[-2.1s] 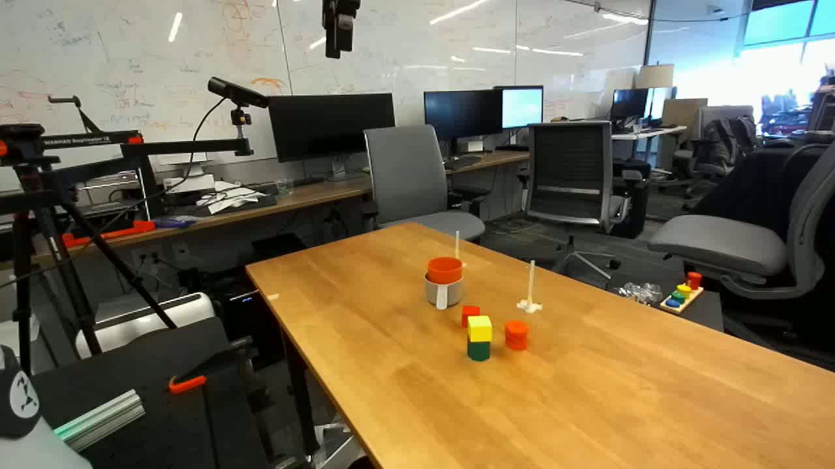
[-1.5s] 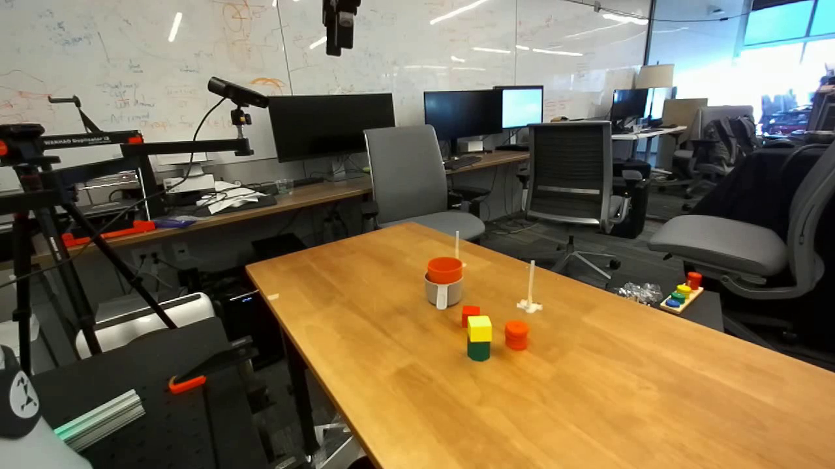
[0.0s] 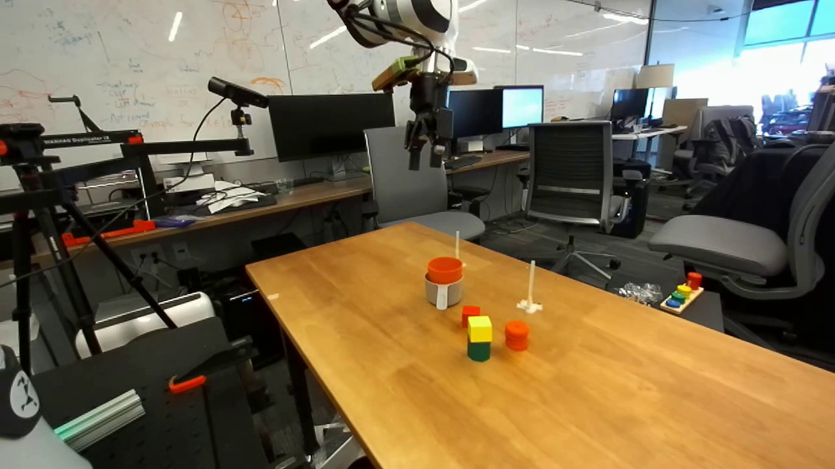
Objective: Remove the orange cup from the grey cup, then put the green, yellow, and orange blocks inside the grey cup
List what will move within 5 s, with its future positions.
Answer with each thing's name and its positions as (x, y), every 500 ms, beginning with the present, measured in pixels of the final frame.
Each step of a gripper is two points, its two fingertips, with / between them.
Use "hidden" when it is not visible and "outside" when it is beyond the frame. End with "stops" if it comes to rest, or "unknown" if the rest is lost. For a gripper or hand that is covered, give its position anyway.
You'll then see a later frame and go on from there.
orange cup: (445, 279) (445, 279) (445, 279) (445, 279) (445, 279) (445, 279) (448, 273) (450, 243) (431, 254) (411, 264) (394, 274)
gripper: (436, 167)/(416, 170) (437, 175)/(417, 177) (438, 230)/(418, 228) (439, 253)/(420, 249) (439, 257)/(420, 253) (441, 269)/(429, 267) (439, 269)/(438, 269) (441, 232)/(439, 232) (400, 221)/(399, 221) (383, 251)/(382, 251) (390, 259)/(384, 257)

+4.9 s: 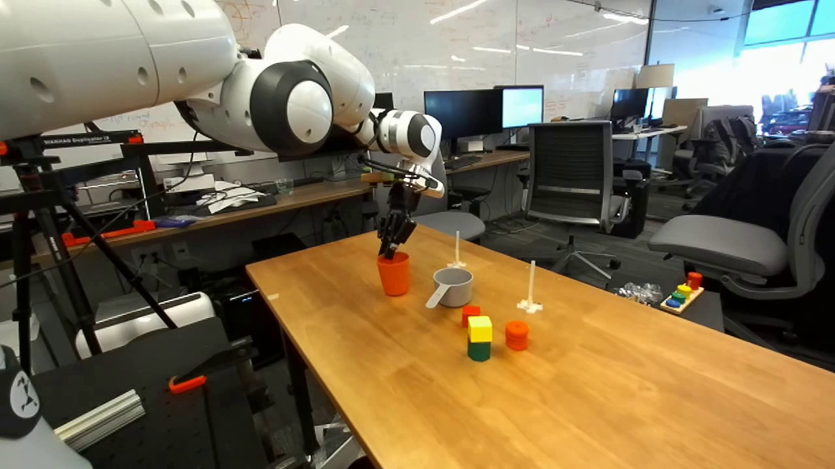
yellow cube: (479, 328) (479, 328) (479, 328) (479, 328) (479, 328) (479, 328) (479, 328) (479, 328) (480, 330) (489, 339) (492, 343)
gripper: (389, 259)/(384, 258) (407, 242)/(392, 239) (450, 182)/(432, 183) (488, 192)/(473, 194) (497, 216)/(482, 216) (497, 252)/(482, 250) (511, 298)/(497, 291) (497, 331)/(484, 321) (475, 350)/(465, 336) (470, 361)/(465, 352) (470, 364)/(464, 353)

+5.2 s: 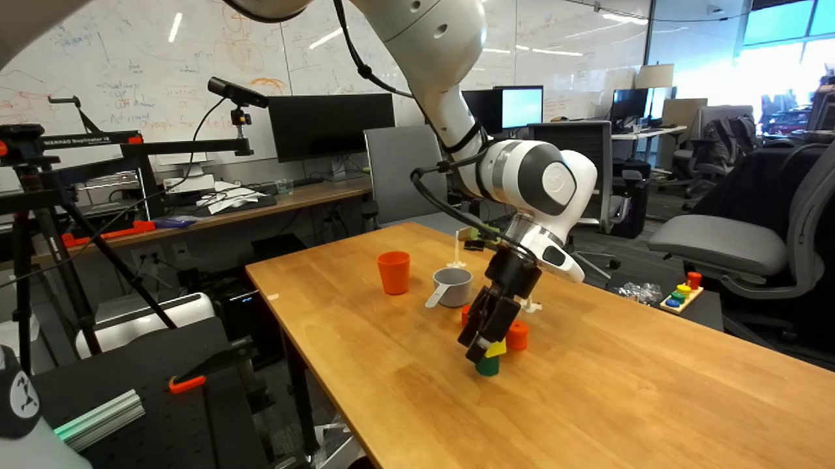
yellow cube: (492, 343) (492, 343) (492, 343) (517, 370) (545, 401) stops
gripper: (472, 362)/(463, 347) (484, 354)/(471, 337) (498, 355)/(484, 339) (496, 362)/(489, 354) (491, 358)/(486, 351) (489, 350)/(475, 335) (495, 359)/(479, 341) (499, 367)/(487, 353) (504, 367)/(498, 358) (511, 367)/(497, 348) (510, 364)/(495, 343)

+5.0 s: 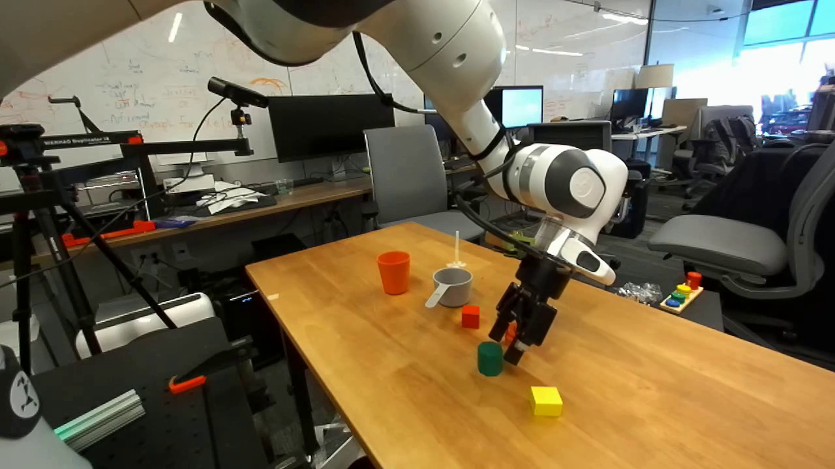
green cylinder block: (489, 358) (489, 357) (488, 356) (488, 354) (487, 343) (475, 283) (453, 257) (452, 254) (454, 280) (454, 289) (454, 289)
gripper: (510, 364)/(495, 343) (507, 363)/(492, 342) (500, 367)/(487, 346) (491, 367)/(484, 353) (490, 355)/(485, 345) (478, 294)/(473, 286) (457, 267)/(451, 260) (455, 263)/(449, 257) (462, 270)/(452, 261) (479, 258)/(462, 252) (533, 201)/(512, 206)

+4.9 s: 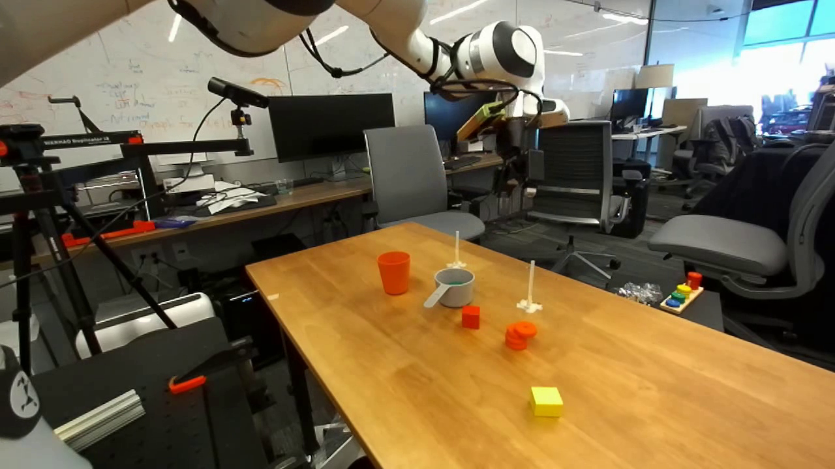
gripper: (528, 211)/(506, 217) (547, 198)/(525, 204) (572, 213)/(550, 215) (550, 224)/(535, 223) (531, 243)/(523, 238) (515, 273)/(509, 266) (515, 274)/(509, 267) (505, 284)/(499, 276) (491, 301)/(486, 292) (481, 309)/(479, 298) (479, 310)/(478, 298)

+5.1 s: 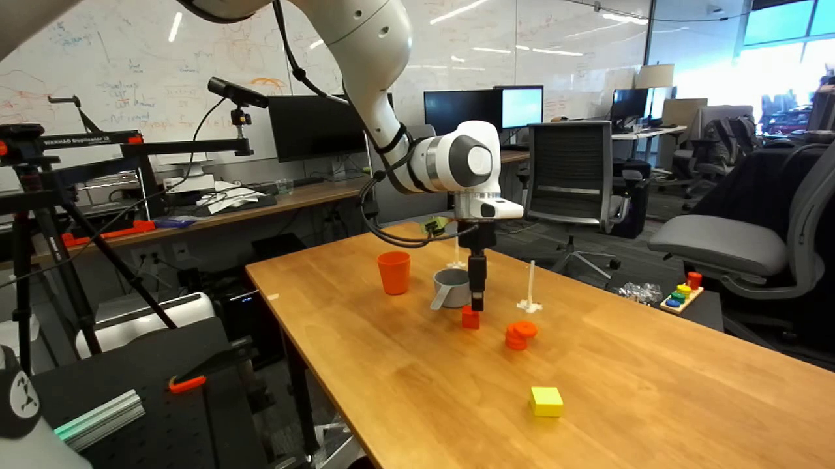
red-orange cube: (471, 317) (471, 317) (471, 317) (471, 317) (471, 317) (471, 316) (473, 315) (476, 306) (476, 273) (464, 261) (454, 276)
gripper: (478, 310)/(478, 298) (476, 312)/(477, 299) (480, 308)/(481, 295) (478, 311)/(480, 297) (477, 323)/(480, 308) (478, 324)/(480, 309) (479, 326)/(480, 319) (484, 318)/(485, 311) (486, 276)/(485, 270) (471, 264)/(471, 259) (461, 271)/(462, 260)

